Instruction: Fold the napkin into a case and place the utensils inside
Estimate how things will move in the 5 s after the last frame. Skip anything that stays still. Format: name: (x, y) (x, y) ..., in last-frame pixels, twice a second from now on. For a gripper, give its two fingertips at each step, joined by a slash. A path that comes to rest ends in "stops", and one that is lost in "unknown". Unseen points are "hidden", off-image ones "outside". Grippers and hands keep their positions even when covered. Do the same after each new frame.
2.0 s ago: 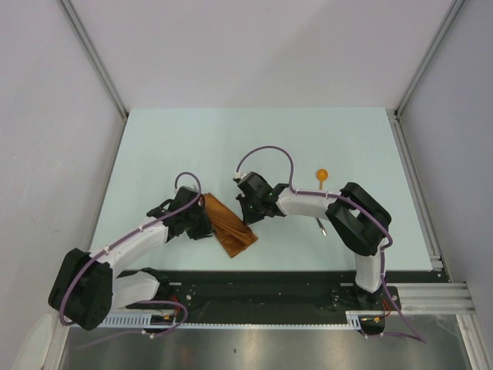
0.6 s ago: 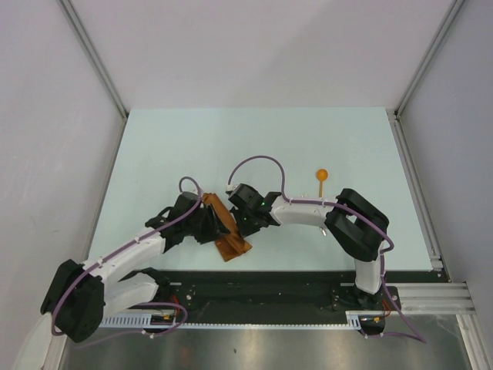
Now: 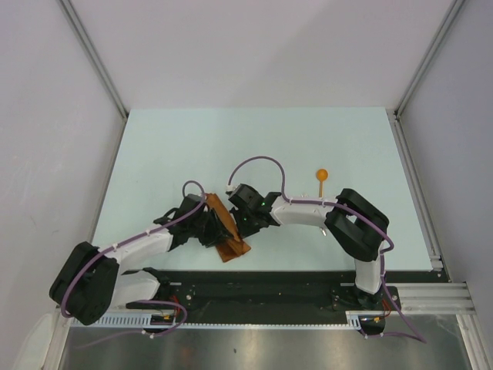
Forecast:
robot's left gripper: (226, 240)/(232, 236) (229, 237)/(229, 237) (228, 237)/(228, 237) (227, 236)/(227, 236) (222, 237)/(222, 237) (216, 240)/(216, 240) (215, 242)/(215, 242) (214, 242)/(214, 242) (198, 233)/(212, 226) (202, 227)/(209, 224) (203, 219)/(205, 219)
robot's right gripper: (241, 237)/(241, 237) (251, 238)/(251, 238) (226, 255)/(226, 255) (223, 253)/(223, 253) (226, 252)/(226, 252) (225, 255)/(225, 255) (222, 243)/(222, 243) (220, 255)/(220, 255) (219, 256)/(219, 256) (220, 256)/(220, 256) (223, 244)/(223, 244)

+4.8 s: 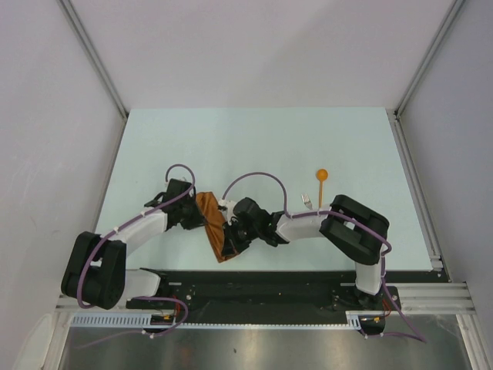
orange-brown cloth napkin: (215, 227) (216, 224) (216, 224) (216, 224) (215, 224) (215, 224) (215, 224) (215, 223) (214, 222) (213, 221) (227, 216)
robot's left gripper: (204, 222)/(205, 222) (200, 220)/(207, 216) (188, 203)/(201, 195) (190, 209)/(200, 204) (190, 205)/(199, 200) (175, 198)/(187, 190) (162, 188)/(175, 179) (167, 190)/(180, 181) (169, 190)/(181, 182) (171, 191)/(183, 183) (175, 192)/(187, 185)
robot's right gripper: (222, 253)/(222, 253) (215, 231)/(215, 231) (216, 237)/(216, 237) (216, 237)/(216, 237) (216, 237)/(216, 237) (213, 232)/(213, 232) (207, 229)/(218, 222) (206, 231)/(213, 225) (210, 227)/(210, 227) (208, 218)/(208, 218) (223, 210)/(223, 210)

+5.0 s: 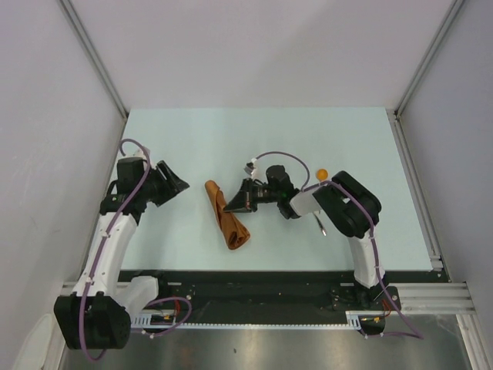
orange-brown cloth napkin: (227, 216) (241, 212) (244, 212) stops
silver fork: (314, 214) (314, 214) (314, 214) (314, 214) (314, 214) (314, 214) (314, 214) (314, 214) (314, 214) (314, 214) (293, 201)
robot's left gripper: (176, 193)/(187, 185) (191, 195)/(203, 189) (217, 198)/(225, 195) (229, 187)/(231, 185) (238, 185)/(242, 184) (235, 186)/(240, 184) (233, 186)/(242, 184) (243, 201)/(255, 201) (252, 207)/(264, 208) (257, 209)/(269, 210) (257, 208)/(273, 210)
robot's right gripper: (225, 209)/(225, 209) (242, 208)/(243, 209) (255, 196)/(266, 196) (254, 230)/(255, 230) (260, 235)/(260, 235) (252, 233)/(252, 233) (252, 235)/(253, 235) (307, 169)/(324, 176) (297, 198)/(317, 197) (305, 212)/(319, 210) (301, 211)/(301, 211)

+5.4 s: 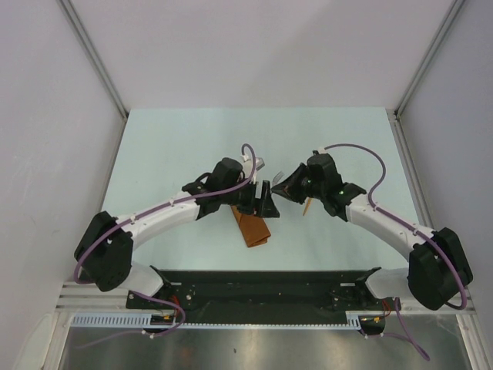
silver fork: (273, 189) (260, 199) (251, 222) (248, 228) (250, 226) (258, 219) (264, 214) (260, 214) (255, 213) (251, 211) (250, 209)
robot's left gripper: (263, 211)/(279, 215) (259, 219)/(259, 219) (247, 242)/(247, 242) (245, 247)/(245, 247) (218, 194)/(231, 194) (234, 187)/(234, 187) (238, 178)/(238, 178) (237, 182)/(237, 182) stops
robot's right gripper: (273, 190)/(273, 190) (280, 182)/(291, 190) (270, 213)/(275, 204) (266, 222)/(266, 222) (276, 238)/(276, 238) (277, 230)/(277, 230) (273, 229)/(273, 229) (269, 230)/(269, 230) (263, 229)/(263, 229) (258, 225)/(258, 225) (254, 221)/(254, 221)

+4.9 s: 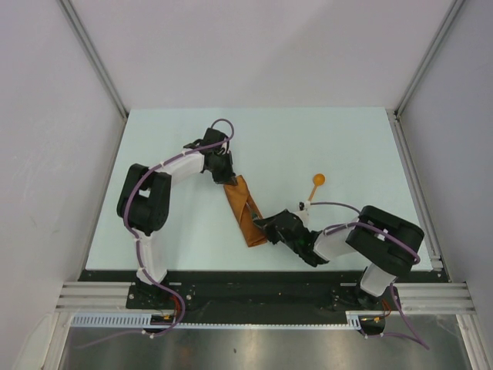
orange spoon: (313, 192) (313, 192) (313, 192) (312, 192) (309, 191) (296, 190) (276, 188) (261, 195) (252, 209) (248, 220) (254, 225)
robot's left gripper: (237, 184)/(237, 184) (236, 184)/(237, 183) (232, 178)/(243, 175) (245, 203)/(256, 204) (246, 204)/(257, 204) (253, 203)/(271, 205) (265, 204)/(270, 204) (259, 212)/(259, 212) (242, 232)/(242, 232) (240, 238)/(240, 238) (213, 189)/(228, 186)
robot's right gripper: (254, 221)/(254, 221) (250, 217)/(254, 227) (294, 202)/(310, 216) (312, 181)/(332, 188) (306, 190)/(311, 191) (295, 189)/(295, 189) (269, 188)/(269, 188) (265, 179)/(275, 186) (268, 195)/(272, 189) (263, 203)/(263, 203) (276, 239)/(276, 239)

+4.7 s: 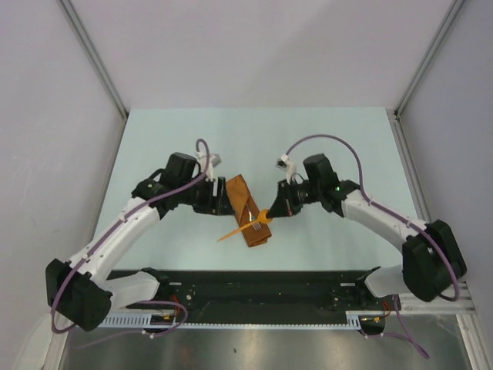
orange spoon: (246, 225) (261, 226) (272, 225) (267, 222) (264, 224) (262, 225) (264, 232) (261, 229) (258, 225) (255, 221) (251, 218)
robot's left gripper: (221, 211)/(235, 213) (225, 187)/(232, 185) (231, 185)/(237, 183) (233, 181)/(238, 179) (234, 182)/(239, 180) (234, 182)/(239, 180) (234, 181)/(238, 180) (234, 181)/(238, 180) (234, 184)/(237, 182) (235, 186)/(238, 185) (234, 188)/(237, 187)
robot's right gripper: (267, 216)/(267, 216) (284, 244)/(284, 244) (287, 238)/(287, 238) (280, 236)/(280, 236) (277, 236)/(277, 236) (276, 239)/(276, 239) (277, 246)/(277, 246) (274, 245)/(274, 245) (270, 238)/(270, 238) (264, 233)/(264, 233) (258, 231)/(258, 231)

